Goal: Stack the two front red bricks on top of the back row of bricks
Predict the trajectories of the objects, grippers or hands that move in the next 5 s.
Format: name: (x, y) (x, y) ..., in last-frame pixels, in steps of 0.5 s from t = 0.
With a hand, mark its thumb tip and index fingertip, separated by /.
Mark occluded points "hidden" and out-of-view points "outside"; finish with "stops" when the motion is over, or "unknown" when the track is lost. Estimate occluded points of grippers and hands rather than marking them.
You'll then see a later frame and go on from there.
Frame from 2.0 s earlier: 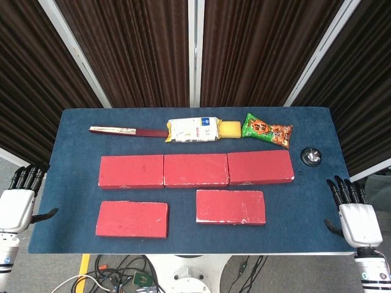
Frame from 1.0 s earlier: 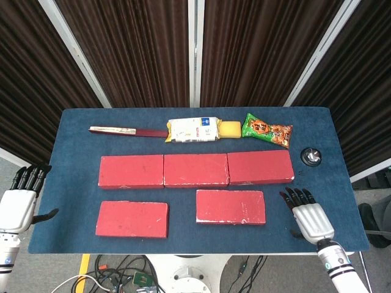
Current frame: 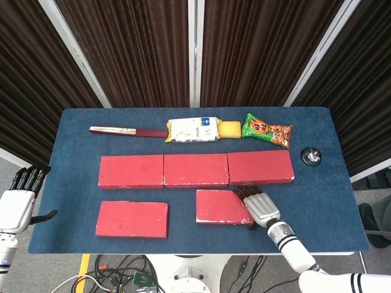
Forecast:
red brick with chipped white edges: (230, 207) (230, 207) (230, 208) (230, 209) (229, 209) (229, 209) (229, 203) (221, 181) (219, 160) (221, 167) (220, 167)
right robot hand: (249, 228)/(233, 190) (243, 227)/(229, 190) (242, 230)/(227, 191) (241, 231)/(227, 192) (239, 229)/(225, 190) (238, 228)/(224, 190) (239, 223)/(223, 183) (234, 200)/(213, 161) (229, 179)/(213, 143) (229, 185)/(214, 150) (228, 185)/(213, 150)

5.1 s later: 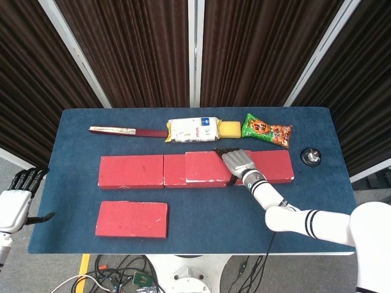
left robot hand: (54, 213)/(49, 169) (55, 213)/(51, 169) (55, 213)/(50, 169) (55, 214)/(51, 170) (55, 214)/(50, 170) (55, 214)/(50, 170) (61, 217)/(59, 173) (86, 231)/(94, 187) (114, 246)/(129, 204) (127, 245)/(141, 204) (130, 241)/(143, 202)
right robot hand: (227, 185)/(213, 150) (225, 183)/(212, 148) (224, 183)/(210, 148) (224, 183)/(209, 148) (225, 185)/(209, 148) (224, 184)/(208, 147) (233, 183)/(220, 142) (268, 183)/(265, 136) (297, 203)/(304, 154) (296, 201)/(304, 153) (296, 200)/(304, 152)

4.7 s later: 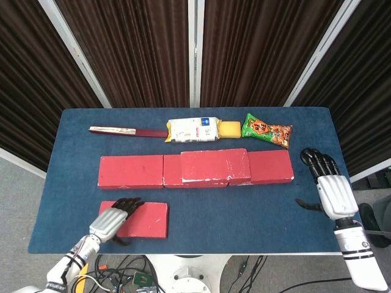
red brick: (132, 219) (132, 219) (132, 219) (132, 219) (131, 217) (127, 209) (126, 193) (139, 178) (142, 175) (143, 172) (144, 170)
left robot hand: (131, 243)/(144, 203) (130, 240)/(143, 201) (129, 238)/(142, 200) (128, 238)/(141, 199) (127, 236)/(140, 197) (123, 229)/(135, 188) (123, 213)/(133, 172) (135, 196)/(145, 158) (138, 193)/(148, 156) (140, 190)/(148, 153) (141, 187)/(149, 151)
right robot hand: (296, 200)/(304, 152) (296, 200)/(304, 152) (297, 199)/(304, 151) (298, 199)/(306, 151) (299, 199)/(307, 151) (300, 198)/(309, 151) stops

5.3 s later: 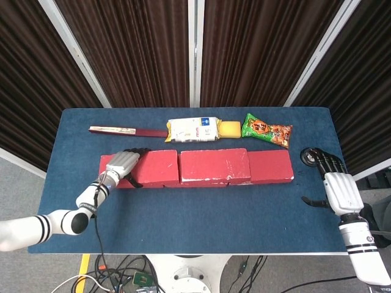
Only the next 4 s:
left robot hand: (142, 186)/(151, 150) (145, 186)/(154, 150) (146, 185)/(156, 149) (147, 185)/(156, 149) (147, 185)/(157, 148) (147, 185)/(157, 148) (146, 185)/(156, 148) (142, 183)/(153, 146) (114, 176)/(116, 131)
right robot hand: (302, 197)/(311, 151) (302, 198)/(310, 151) (302, 197)/(310, 151) (302, 197)/(311, 151) (303, 197)/(312, 151) (304, 197)/(313, 150) (304, 197)/(313, 150) (306, 196)/(316, 149) (312, 200)/(322, 153)

